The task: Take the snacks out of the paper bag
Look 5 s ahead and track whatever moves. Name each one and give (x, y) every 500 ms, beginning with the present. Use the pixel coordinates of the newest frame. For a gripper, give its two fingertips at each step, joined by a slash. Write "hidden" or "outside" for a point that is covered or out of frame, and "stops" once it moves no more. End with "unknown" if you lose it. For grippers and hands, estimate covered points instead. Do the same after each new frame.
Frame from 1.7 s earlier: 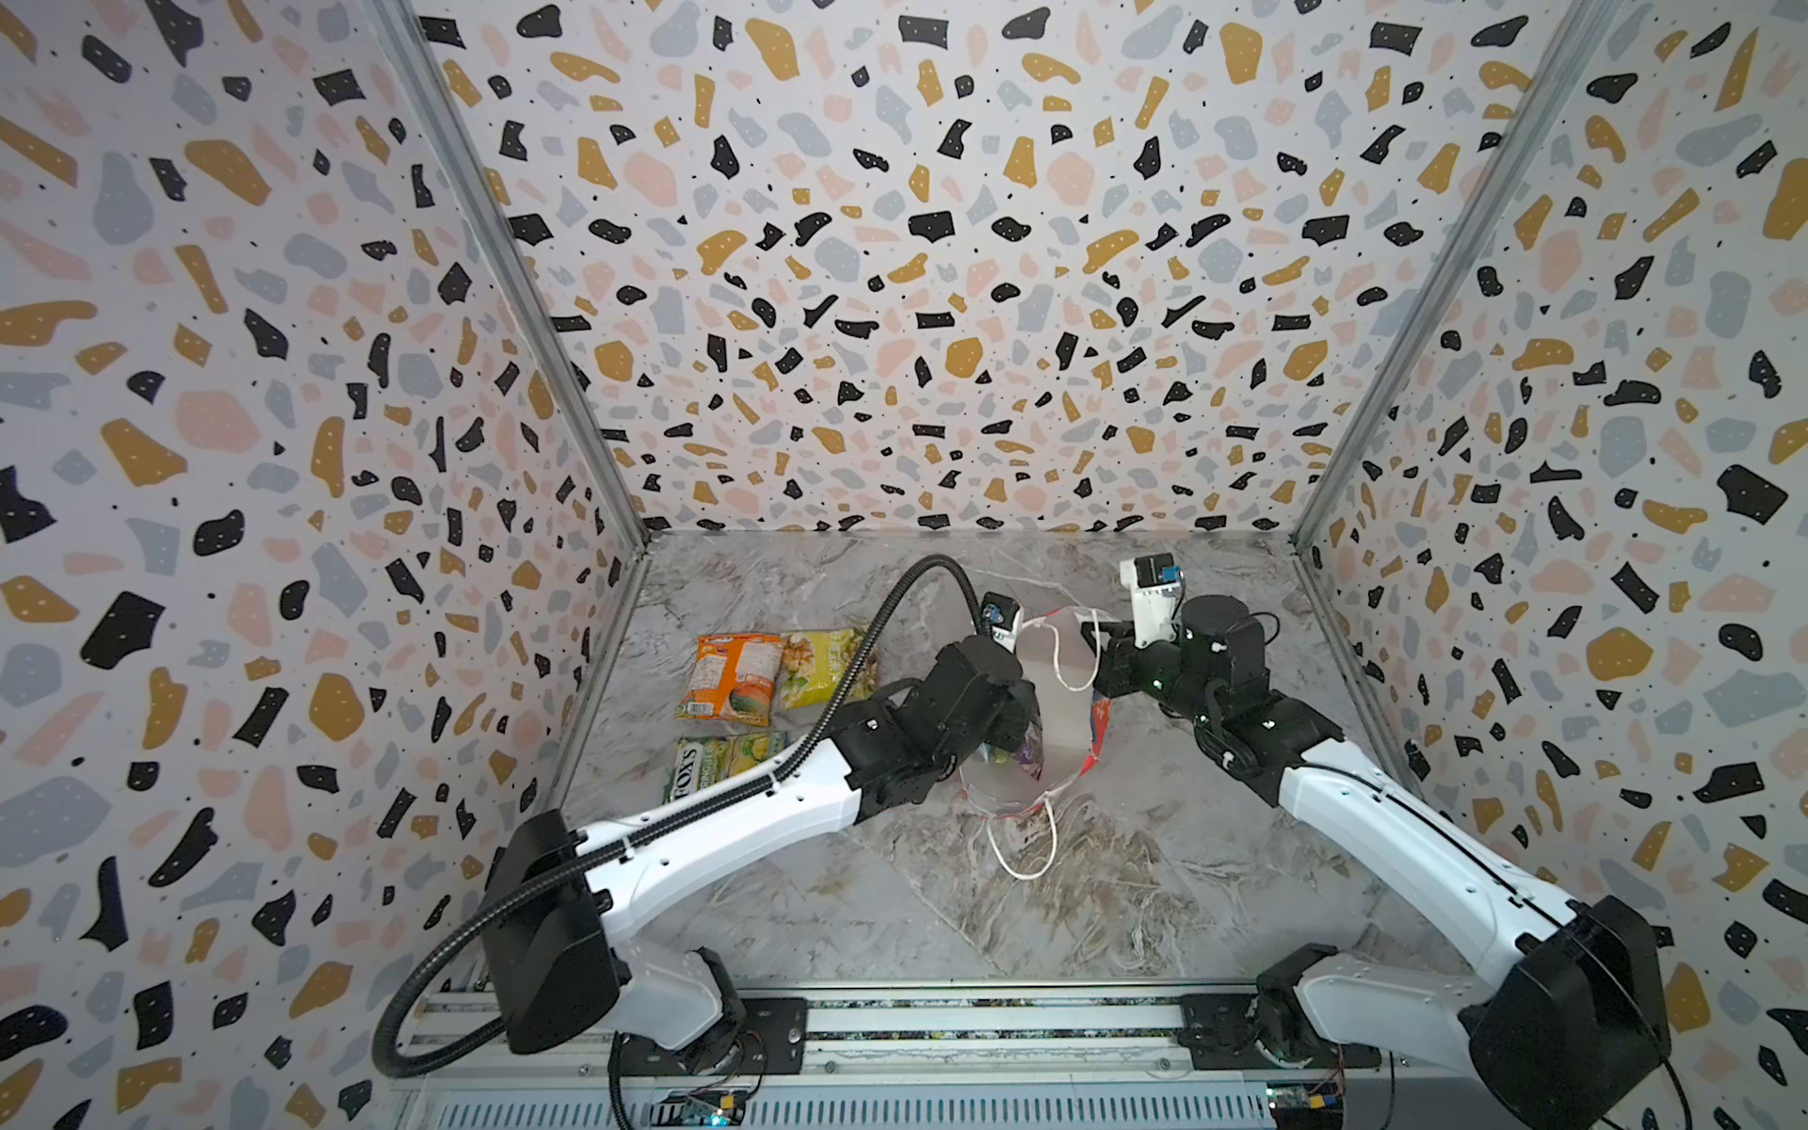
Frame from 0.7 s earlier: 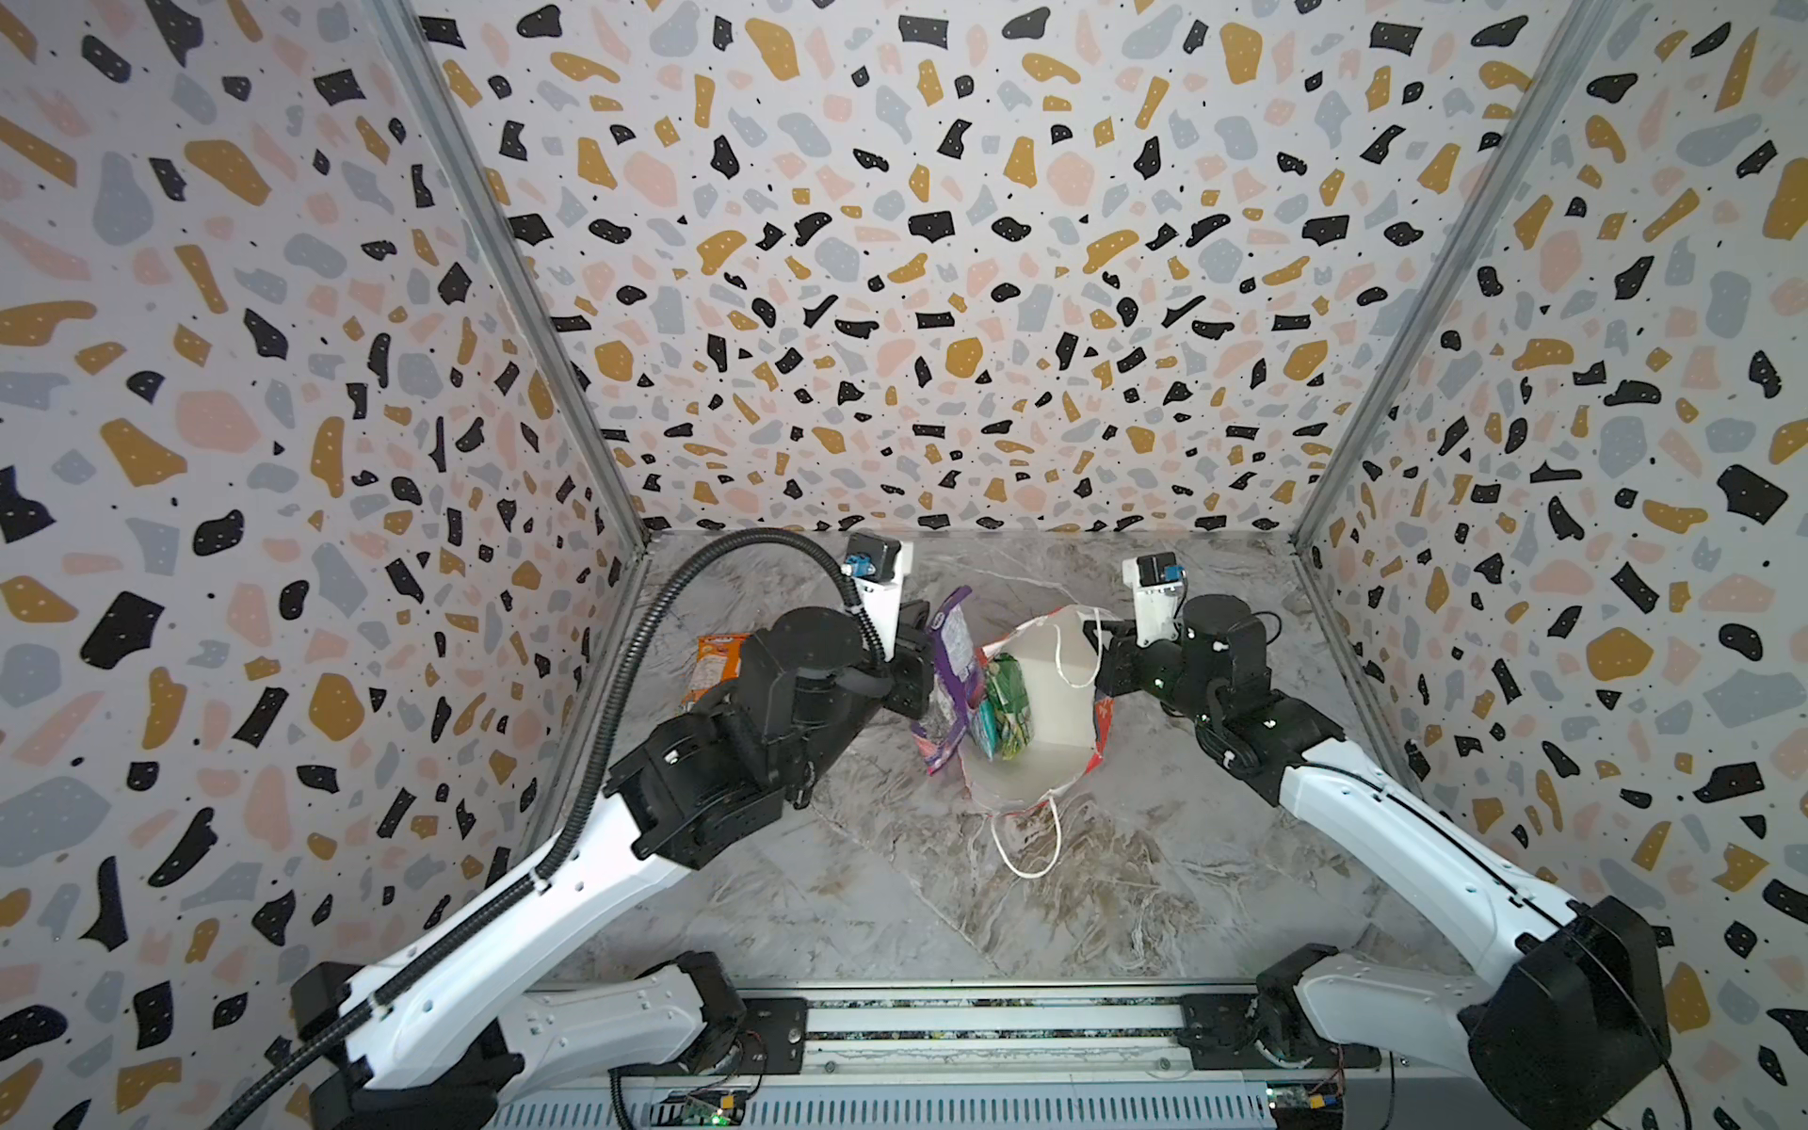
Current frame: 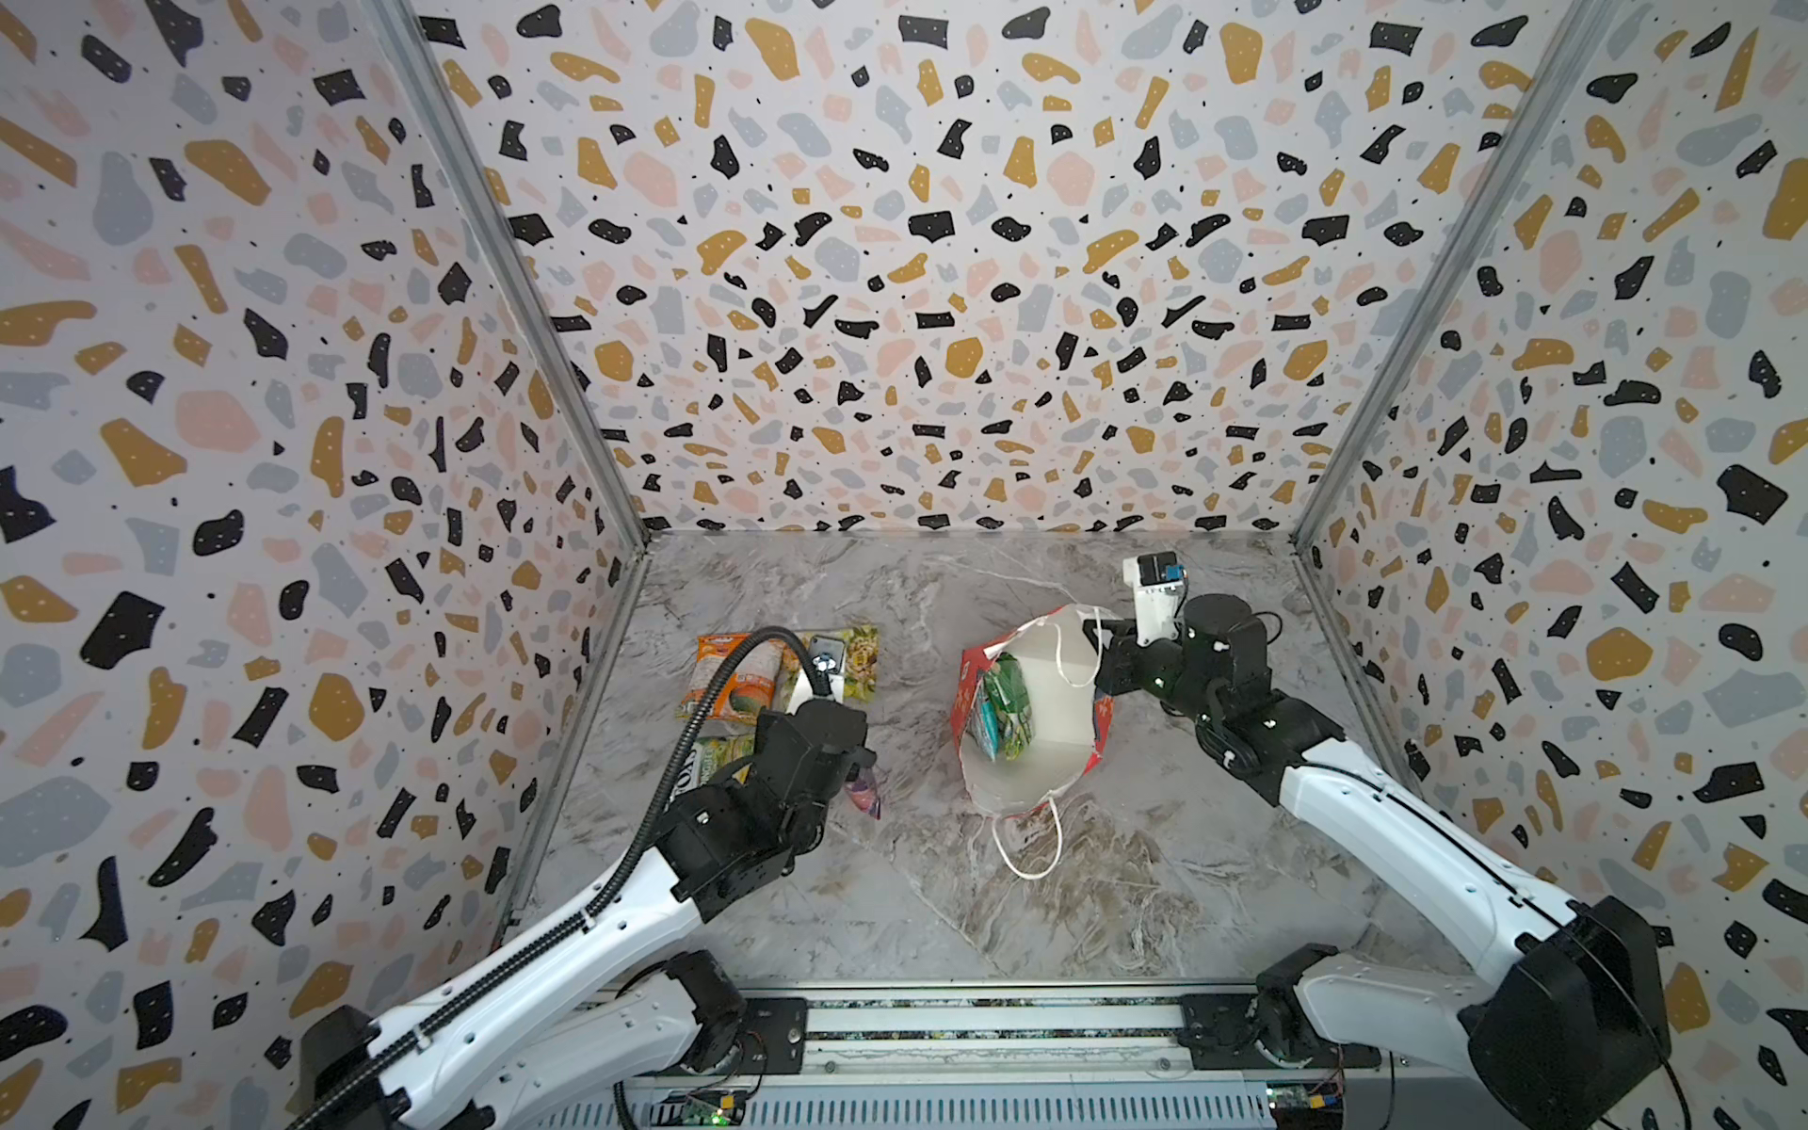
robot's left gripper: (824, 688)/(825, 688) (818, 724)/(819, 725) (847, 720)/(848, 721) (863, 708)/(882, 716) (892, 701)/(913, 711) (883, 704)/(915, 717) (879, 704)/(933, 727) (884, 718)/(932, 740) (893, 767)/(906, 771) (888, 804)/(899, 806) (844, 812)/(851, 812)

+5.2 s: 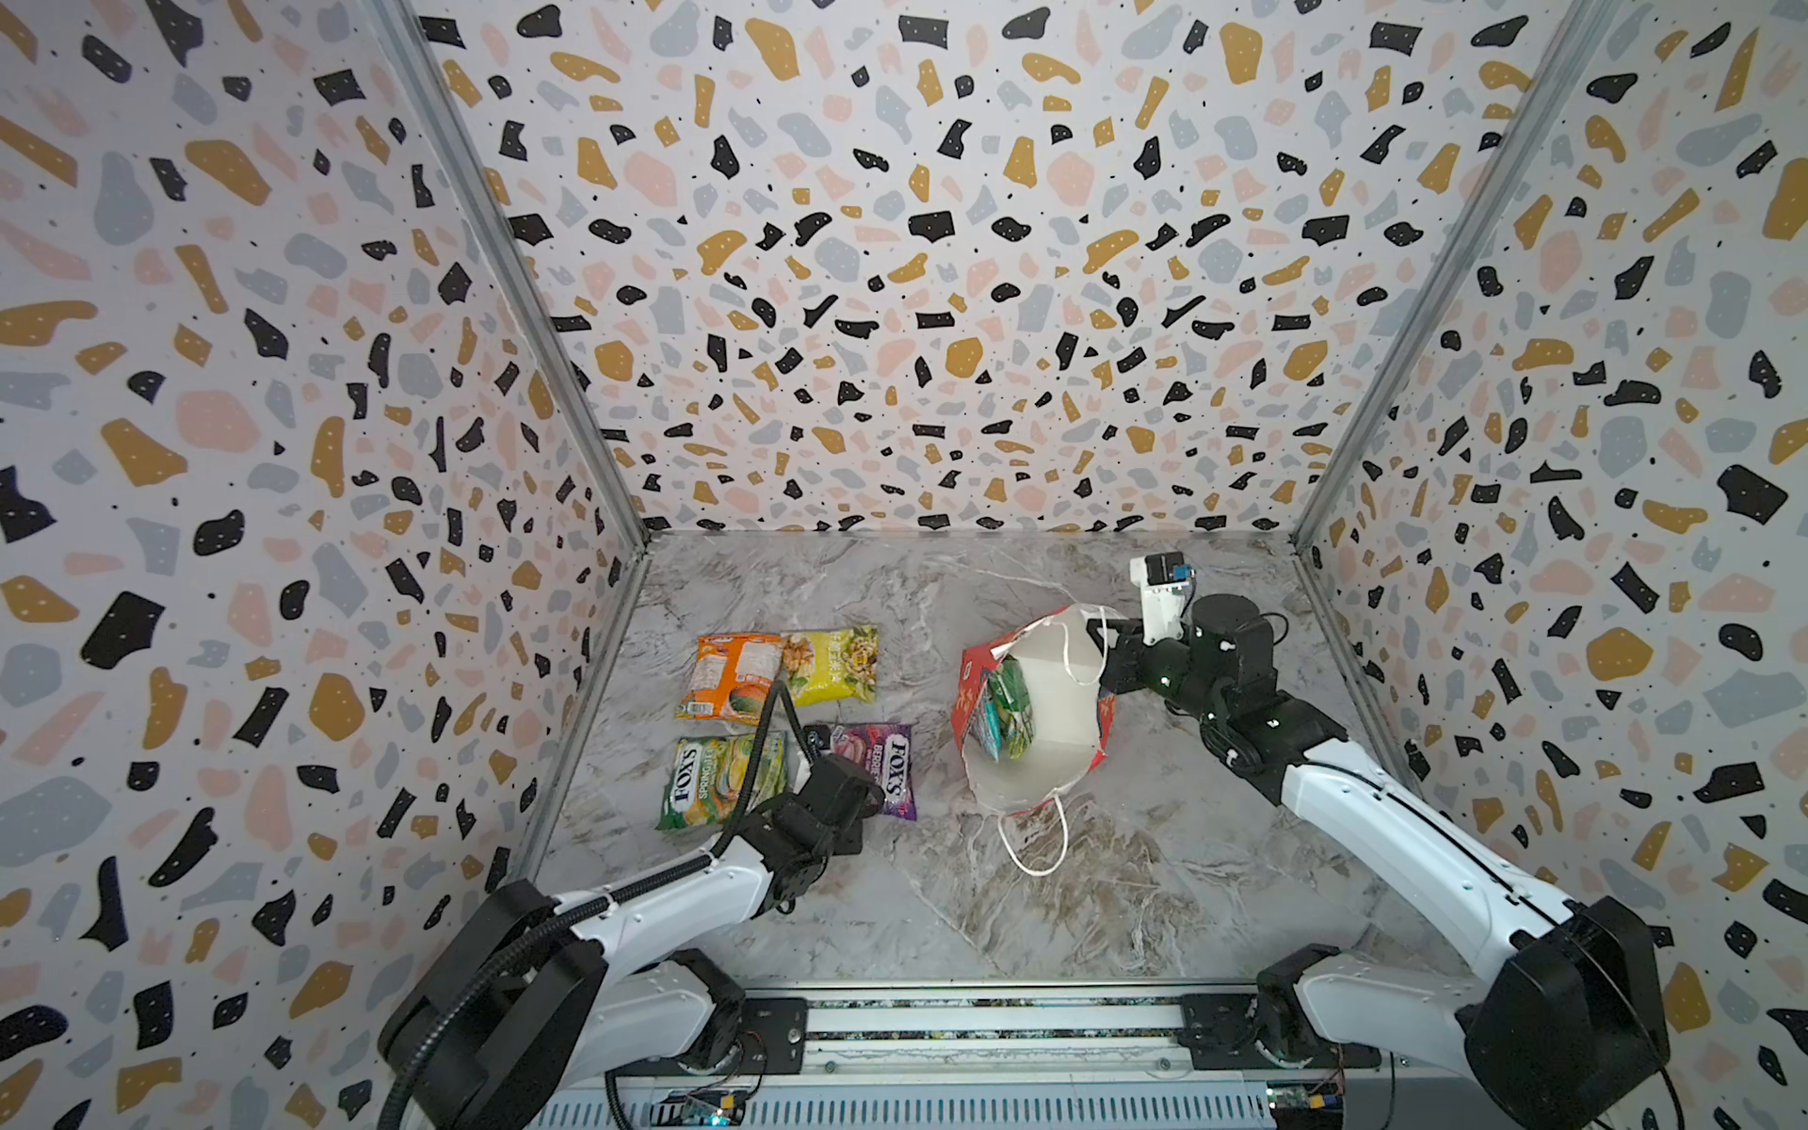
robot's left gripper: (825, 807)/(832, 807) (894, 732)/(895, 732) (929, 749)/(930, 749) (911, 755)/(912, 755) (899, 740)/(900, 740) (933, 636)/(935, 637) (1052, 705)/(1061, 709) (1029, 701)/(1056, 710) (1020, 704)/(1052, 715) (1007, 710)/(1041, 722) (1011, 705)/(1023, 709)

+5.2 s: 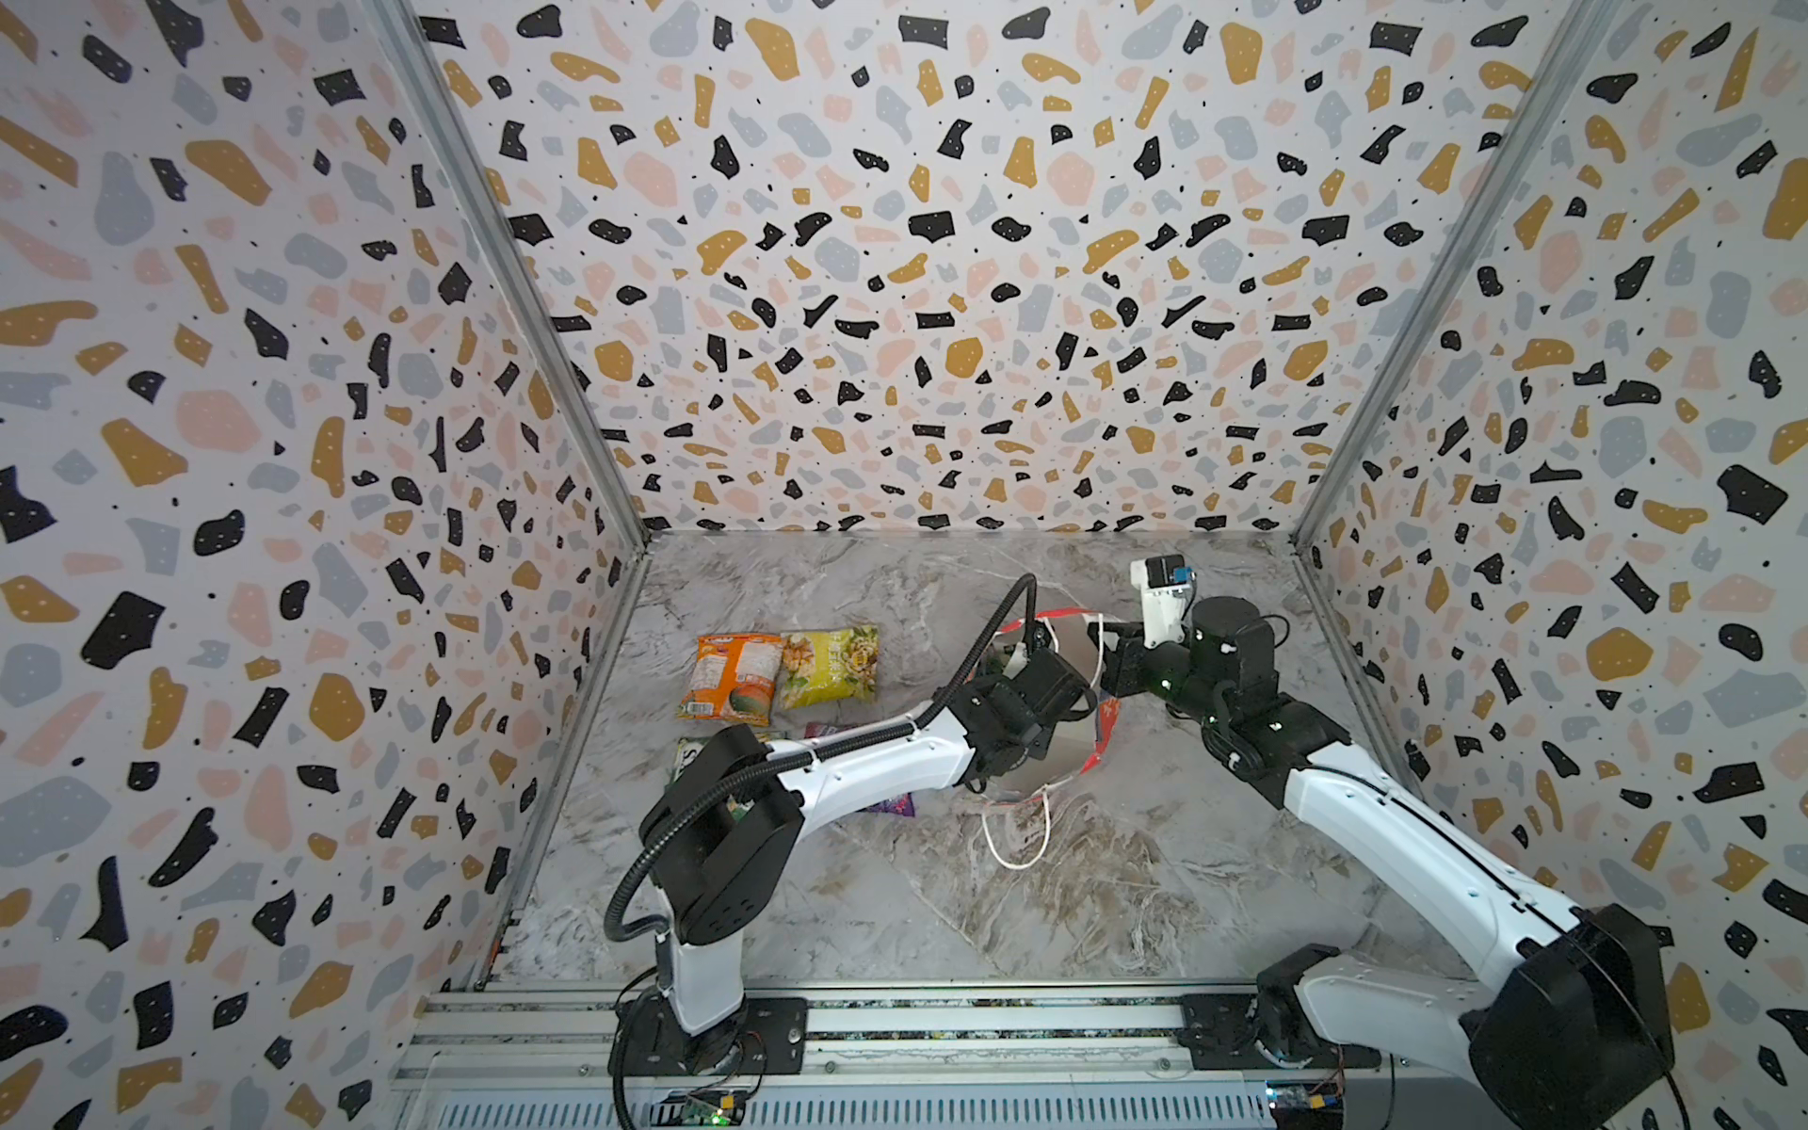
green candy packet: hidden hidden hidden (1031, 699) (1000, 644) (969, 602) hidden (893, 644) hidden hidden (941, 672)
robot's left gripper: (1015, 703)/(1017, 703) (1018, 694)/(1019, 695) (1025, 679)/(1026, 680) (1032, 661)/(1033, 662) (1001, 622)/(1003, 623) (889, 550)/(890, 550) (878, 618)/(879, 618) (900, 628)/(901, 629) (911, 632)/(912, 632) (922, 630)/(931, 631) (959, 616)/(982, 620)

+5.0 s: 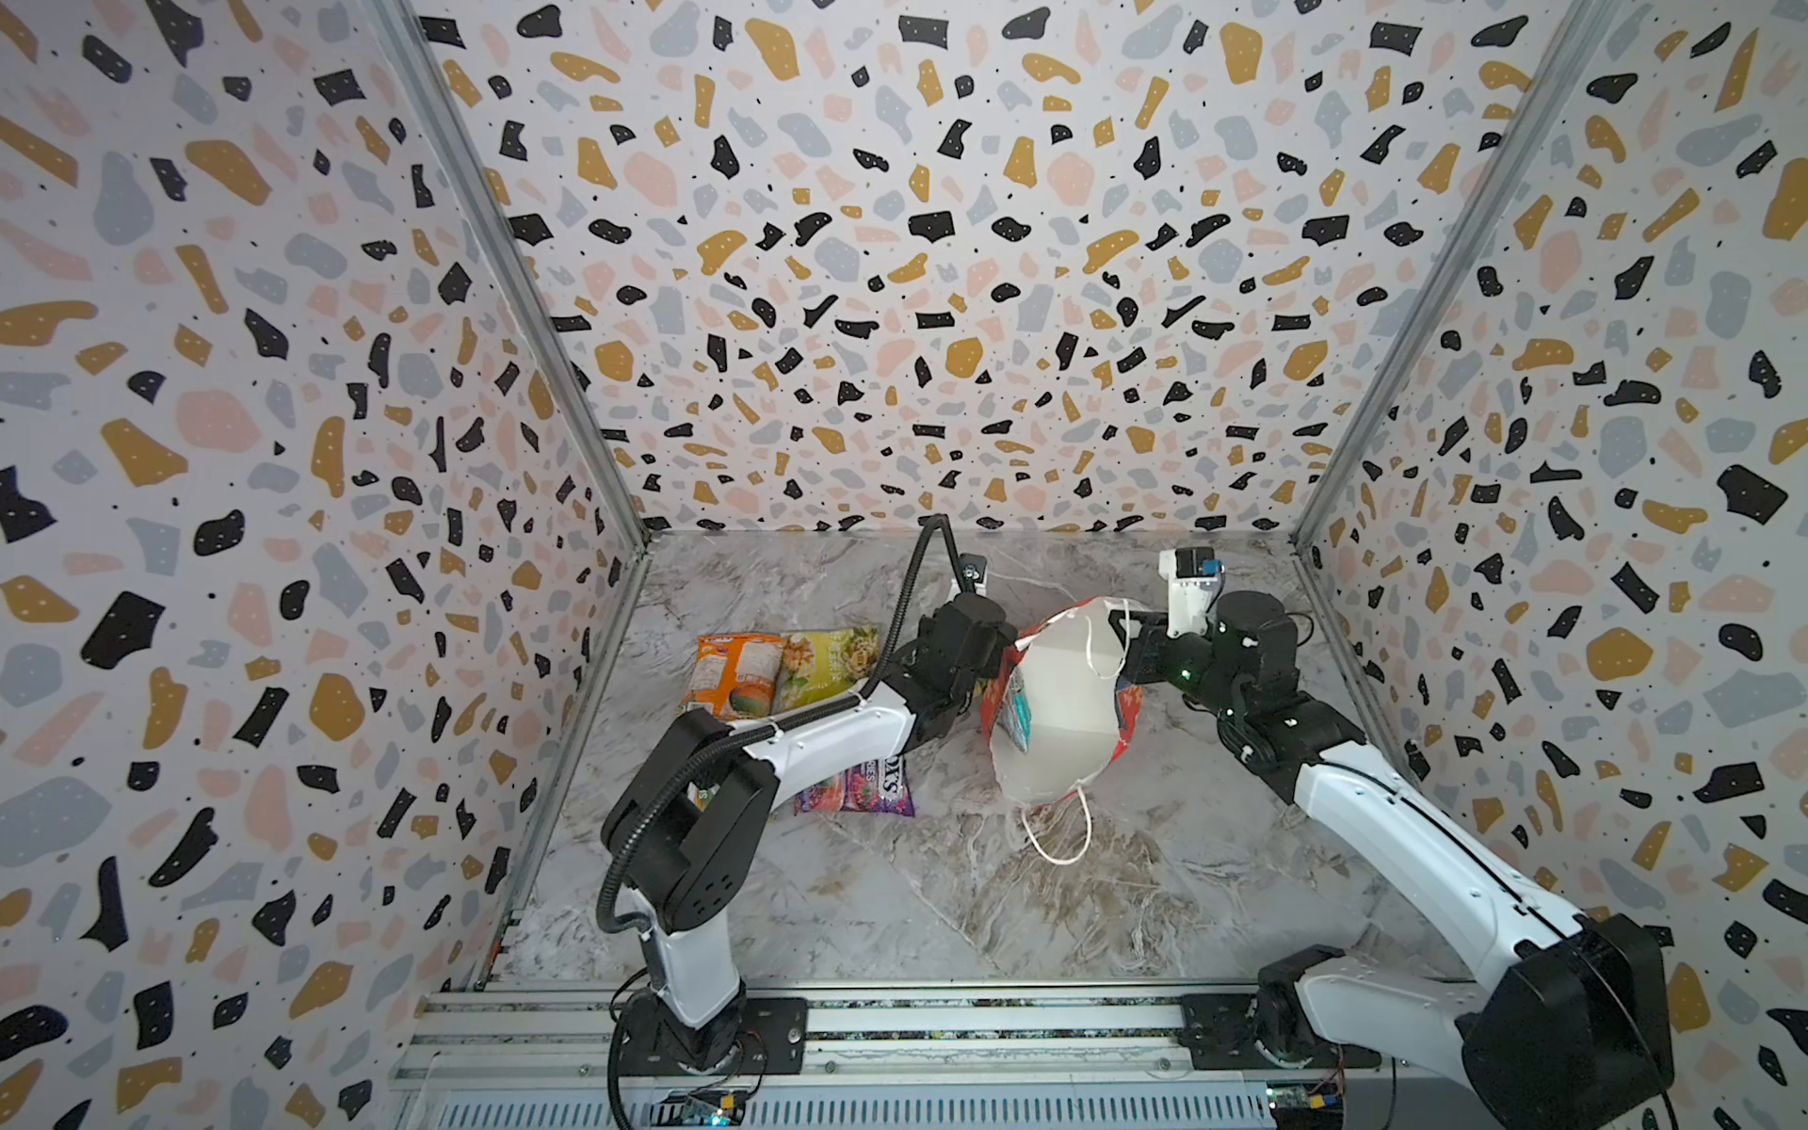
robot's left gripper: (959, 613)/(982, 617) (932, 622)/(958, 625) (952, 641)/(971, 643) (947, 659)/(965, 662) (927, 649)/(944, 650) (938, 585)/(969, 588) (1014, 641)/(1051, 659) (1030, 687)/(1058, 705) (1056, 728)/(1072, 739) (1049, 732)/(1076, 746) (1027, 704)/(1065, 720)

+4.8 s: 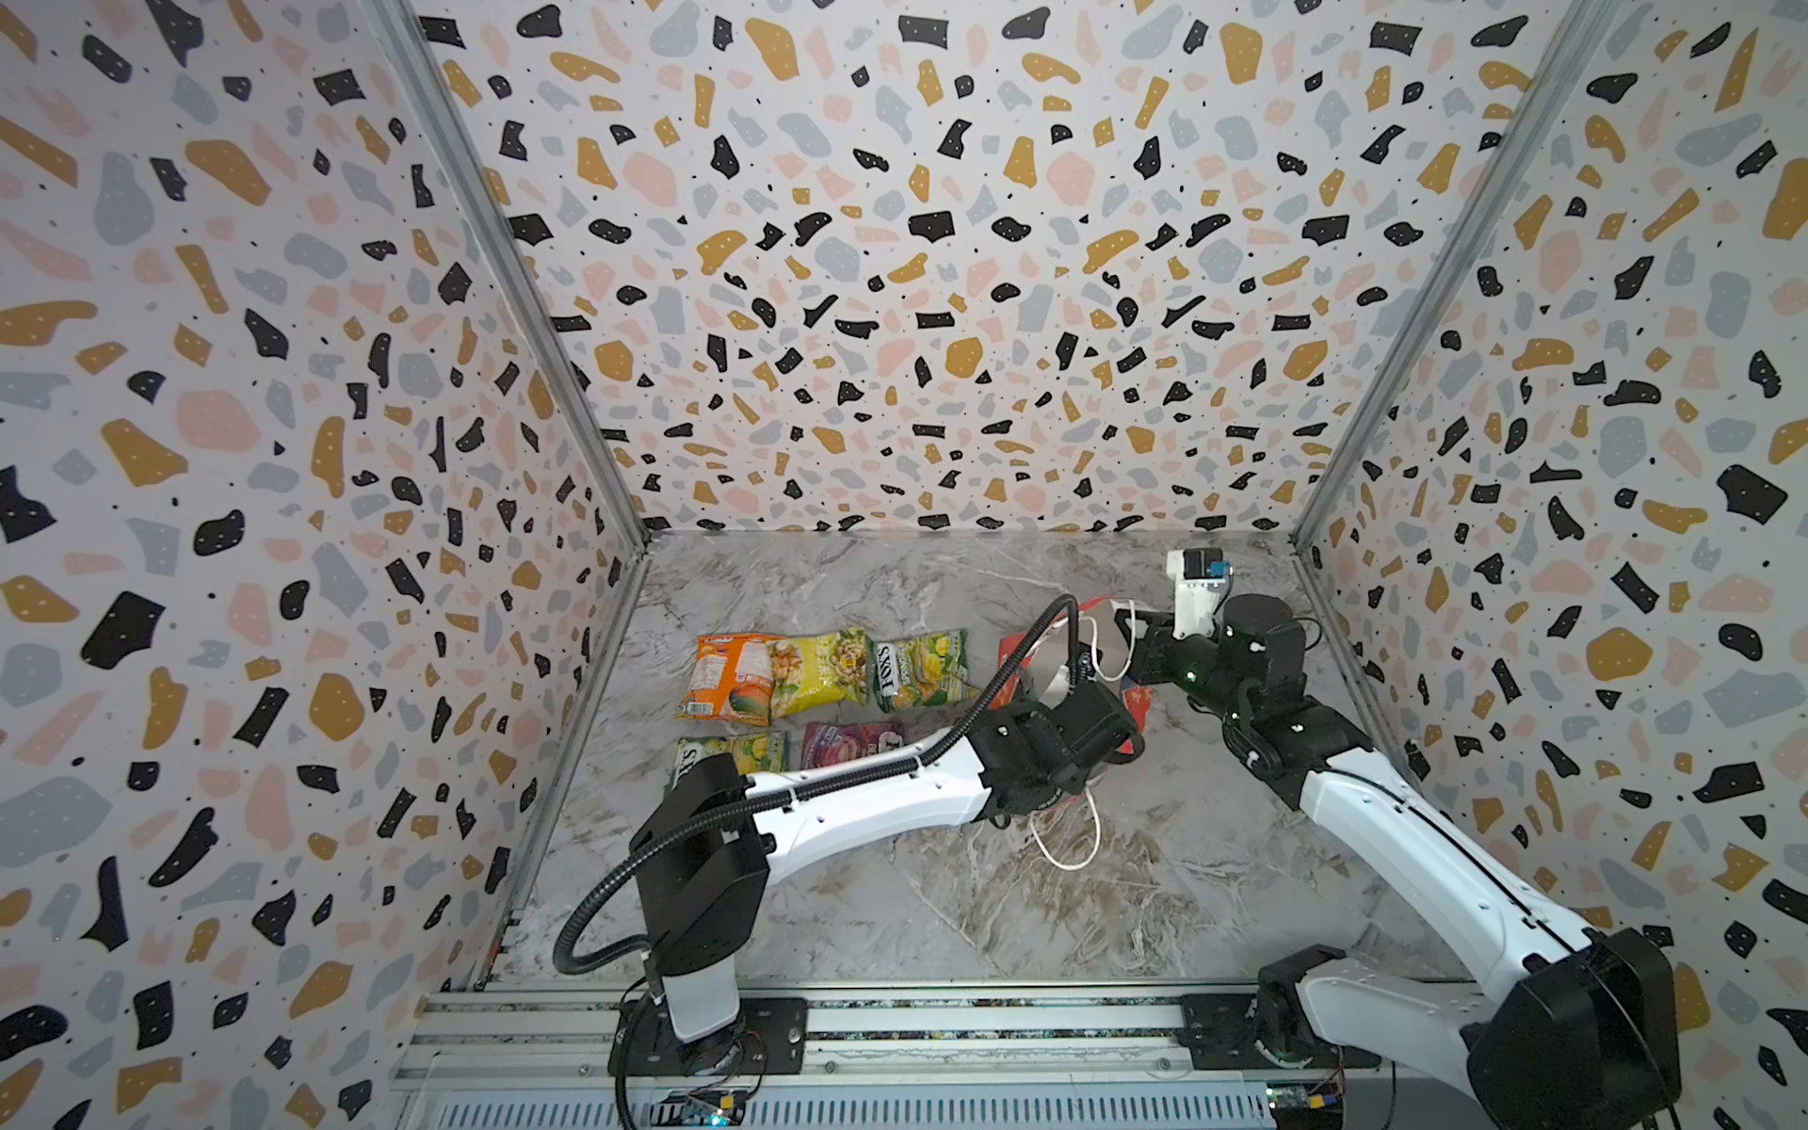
robot's left gripper: (1039, 719)/(1073, 735) (1017, 699)/(1055, 714) (1002, 684)/(1040, 696) (1002, 679)/(1039, 690) (1023, 671)/(1025, 672) (1025, 675)/(1026, 675) (1043, 666)/(1045, 667) (1065, 676)/(1070, 679) (1067, 723)/(1068, 724) (1032, 677)/(1059, 690) (1036, 677)/(1068, 691)

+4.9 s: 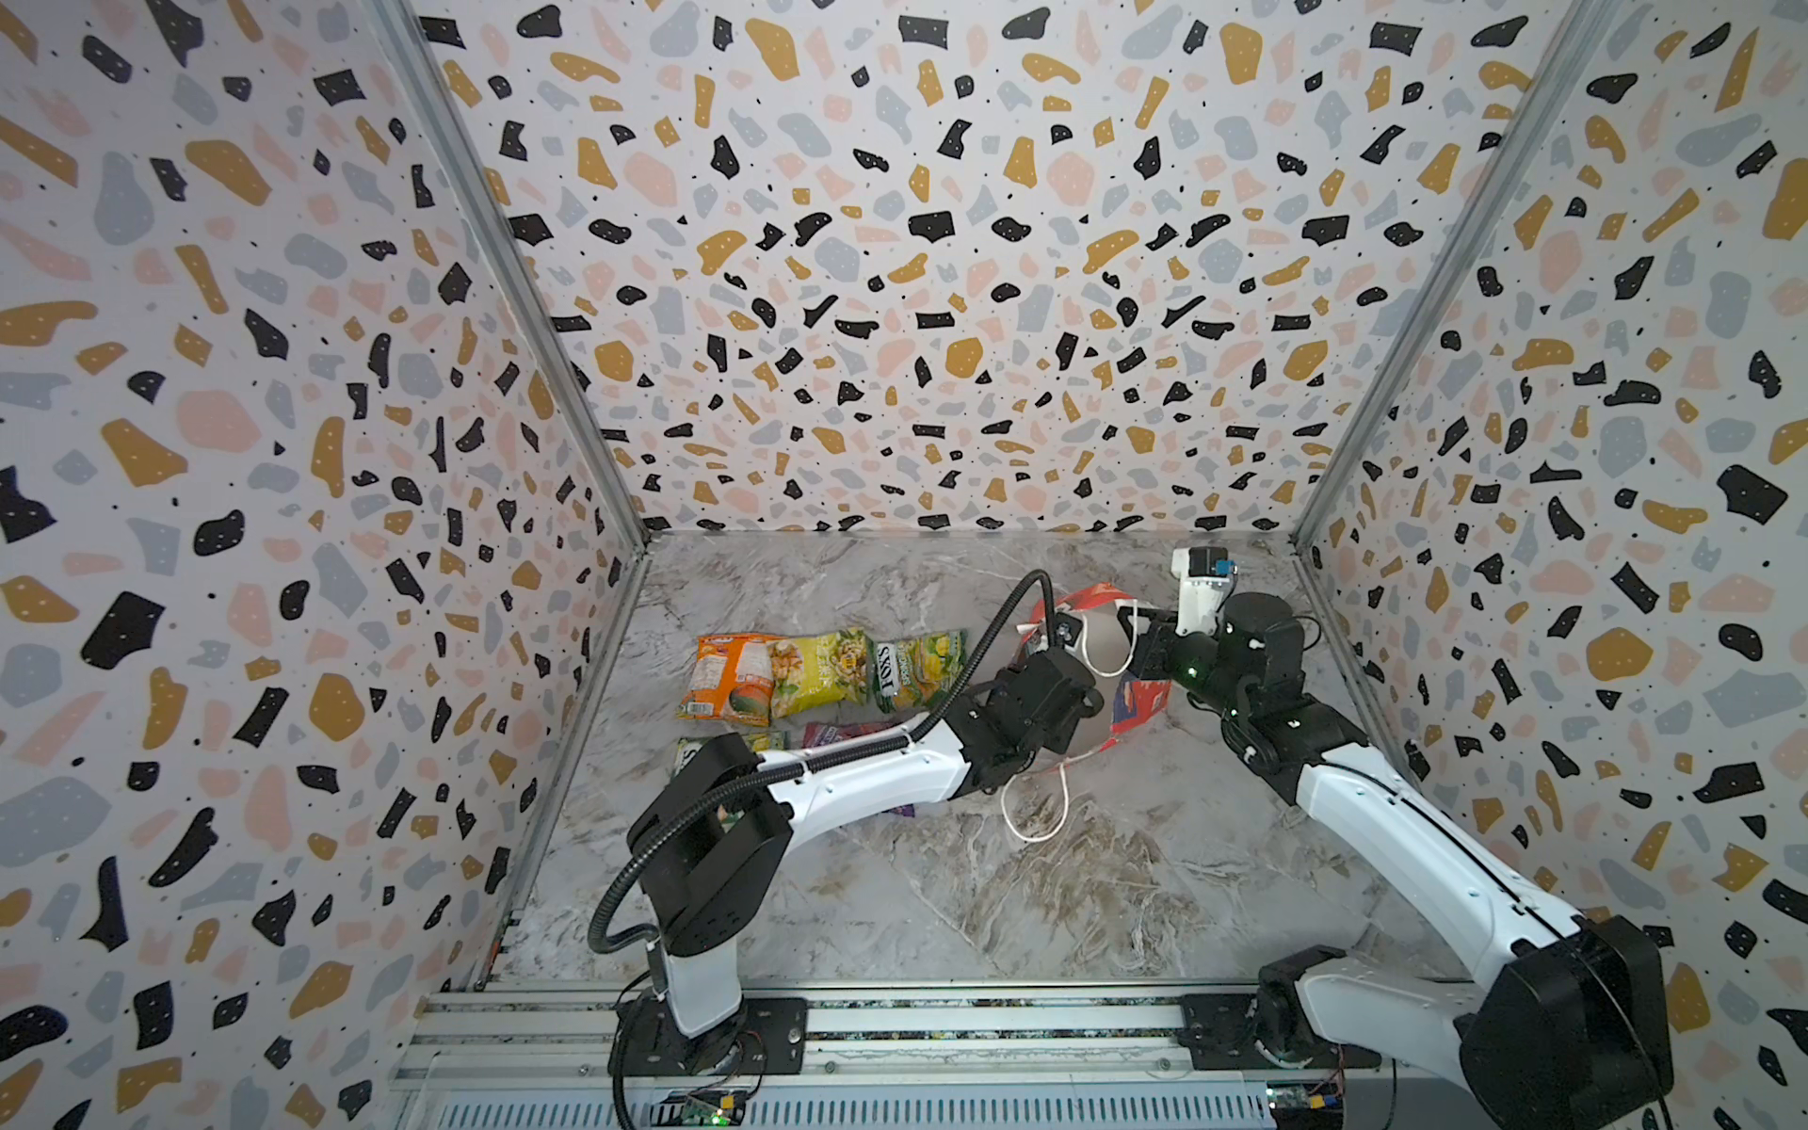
red paper bag: (1085, 675) (1079, 675) (1082, 674) (1082, 671) (1064, 667) (1042, 655) (1068, 613) (1076, 605) stops
teal candy packet: hidden hidden hidden hidden hidden (1068, 655) (1054, 602) (969, 573) hidden hidden hidden
robot's left gripper: (1035, 679)/(1066, 693) (1039, 671)/(1072, 684) (1020, 683)/(1056, 694) (1046, 680)/(1050, 682) (1042, 677)/(1043, 678) (1055, 671)/(1056, 672) (1044, 628)/(1046, 629) (974, 579)/(976, 580) (921, 651)/(922, 651) (928, 727)/(929, 728) (969, 718)/(970, 718)
robot's right gripper: (1118, 612)/(1120, 612) (1117, 613)/(1119, 613) (1116, 614)/(1118, 614) (1118, 615)/(1120, 615) (1120, 612)/(1121, 612) (1115, 602)/(1117, 603) (1132, 573)/(1133, 573) (1139, 563)/(1141, 563) (1138, 549)/(1140, 549) (1126, 537)/(1147, 548) (1138, 474)/(1180, 492)

